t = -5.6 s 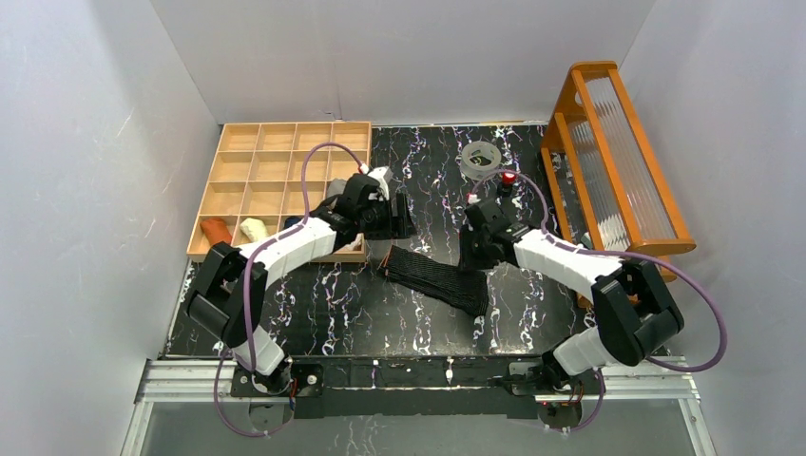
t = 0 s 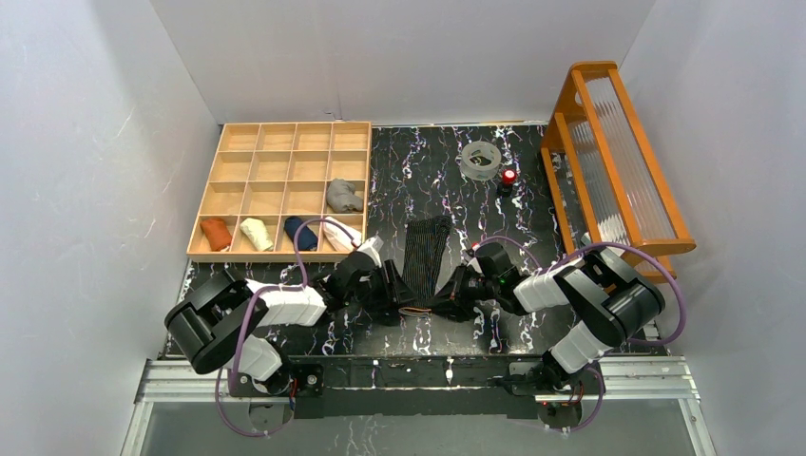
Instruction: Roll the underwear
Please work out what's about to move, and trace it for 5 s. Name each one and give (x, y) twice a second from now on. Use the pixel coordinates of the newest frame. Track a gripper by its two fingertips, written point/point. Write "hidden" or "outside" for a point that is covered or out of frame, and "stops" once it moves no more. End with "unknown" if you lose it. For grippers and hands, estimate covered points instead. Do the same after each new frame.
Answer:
black striped underwear: (424, 266) (423, 267) (421, 268) (419, 269) (417, 270) (415, 271) (413, 272) (412, 273) stops
robot's left gripper: (404, 299)/(415, 296) (406, 300)/(408, 299) (390, 296)/(392, 295) (387, 297)/(390, 297) (387, 297)/(390, 297) (387, 298)/(389, 298) (385, 298)/(388, 298) (384, 299)/(387, 298) (383, 298)/(386, 298) (368, 295)/(387, 290) (367, 299)/(380, 296)
robot's right gripper: (428, 306)/(428, 307) (425, 303)/(428, 306) (417, 276)/(431, 275) (416, 296)/(421, 274) (407, 323)/(404, 299) (400, 316)/(397, 302) (403, 311)/(401, 299) (400, 311)/(398, 296) (398, 310)/(397, 305) (392, 315)/(392, 311) (386, 312)/(386, 309)

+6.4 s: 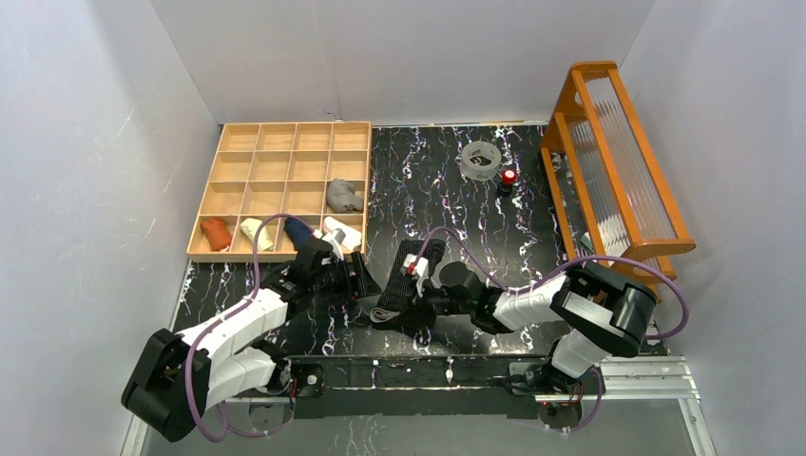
black striped underwear: (408, 283) (410, 283) (415, 280) (416, 278) (421, 276) (423, 273) stops
robot's left gripper: (359, 296)/(381, 290) (364, 294)/(384, 289) (368, 297)/(386, 291) (377, 309)/(393, 307) (386, 308)/(395, 308) (392, 301)/(401, 300) (395, 299)/(404, 299) (397, 298)/(407, 299) (397, 299)/(407, 300) (395, 297)/(413, 299) (394, 294)/(414, 293)
robot's right gripper: (394, 319)/(396, 317) (402, 317)/(404, 316) (408, 313)/(409, 313) (409, 311)/(410, 312) (411, 310)/(412, 311) (411, 304)/(421, 304) (422, 290)/(442, 284) (427, 282)/(438, 278) (411, 293)/(422, 286) (421, 295)/(421, 295) (422, 294)/(422, 294)

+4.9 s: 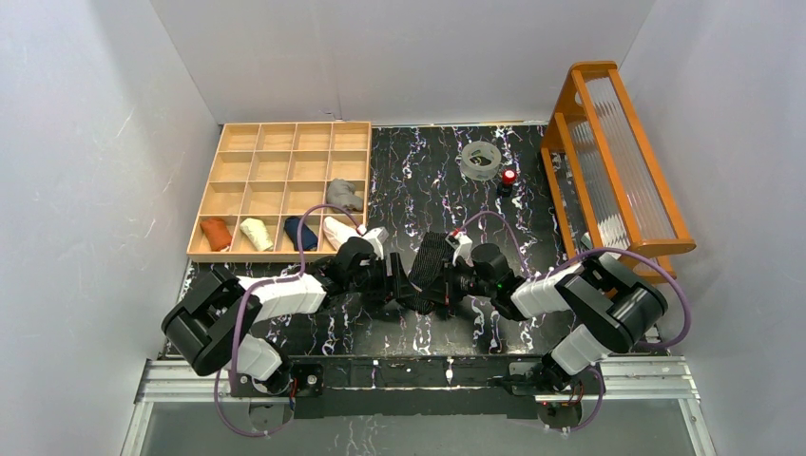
black striped underwear: (428, 272) (428, 272) (428, 272) (390, 264) (385, 265) (389, 268) (392, 271) (394, 274) (396, 278) stops
robot's left gripper: (395, 292)/(414, 290) (405, 290)/(412, 288) (406, 288)/(409, 288) (362, 287)/(365, 286) (364, 293)/(368, 292) (368, 295)/(371, 295) (368, 296)/(371, 295) (360, 295)/(377, 290) (356, 294)/(382, 287) (367, 300)/(378, 297) (378, 300)/(380, 300)
robot's right gripper: (423, 294)/(423, 294) (425, 293)/(425, 293) (421, 292)/(428, 289) (407, 292)/(415, 273) (383, 321)/(382, 297) (385, 315)/(384, 296) (385, 306)/(385, 300) (391, 303)/(391, 303) (397, 309)/(397, 309) stops

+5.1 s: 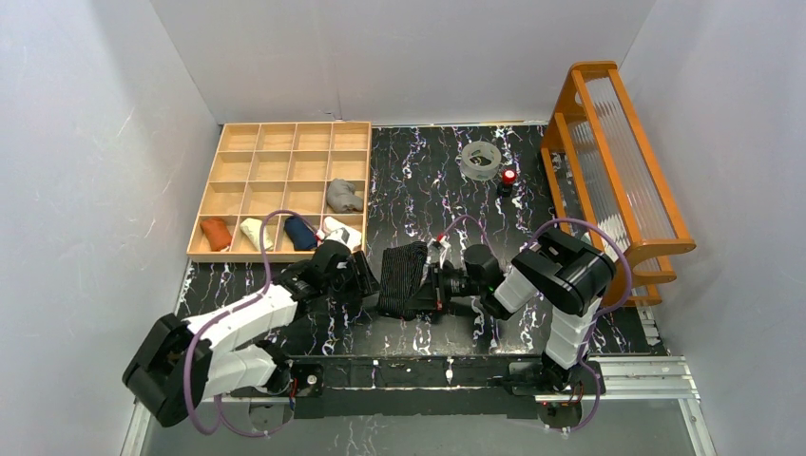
robot's left gripper: (363, 292)/(380, 287) (371, 297)/(391, 296) (382, 298)/(392, 296) (384, 296)/(389, 295) (386, 294)/(390, 293) (385, 295)/(390, 294) (384, 295)/(389, 294) (379, 295)/(392, 292) (368, 288)/(391, 278) stops
robot's right gripper: (406, 304)/(406, 304) (408, 300)/(408, 300) (409, 299)/(411, 299) (411, 292)/(420, 291) (411, 308)/(416, 285) (405, 313)/(405, 292) (407, 304)/(408, 285) (405, 294)/(405, 286) (403, 296)/(403, 289) stops

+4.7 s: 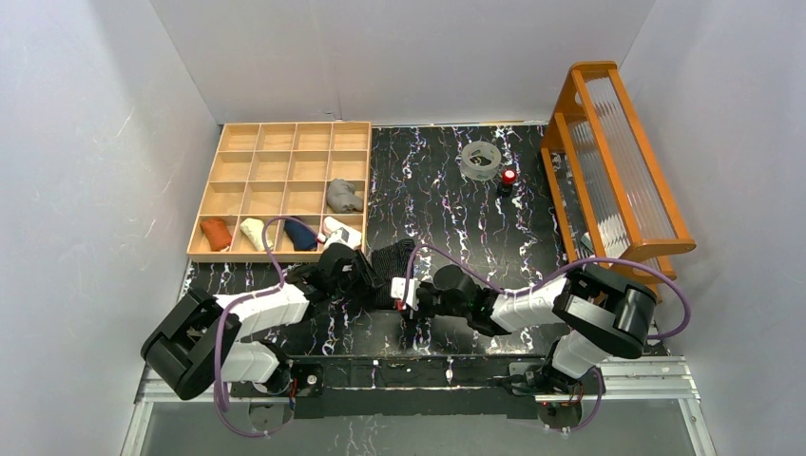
black striped underwear: (393, 273) (394, 275) (407, 278) (411, 280) (414, 282) (410, 284) (416, 286) (428, 288) (431, 290) stops
robot's left gripper: (374, 284)/(383, 280) (372, 288)/(381, 284) (389, 284)/(390, 283) (395, 282)/(397, 281) (390, 282)/(391, 282) (365, 286)/(386, 278) (378, 286)/(399, 285) (391, 275)/(411, 287) (409, 276)/(411, 308) (413, 291)/(411, 310) (413, 299)/(412, 303)
robot's right gripper: (400, 302)/(400, 294) (398, 302)/(400, 294) (398, 307)/(400, 297) (403, 312)/(408, 295) (402, 300)/(403, 298) (400, 305)/(401, 301) (415, 303)/(416, 301) (423, 303)/(424, 302) stops

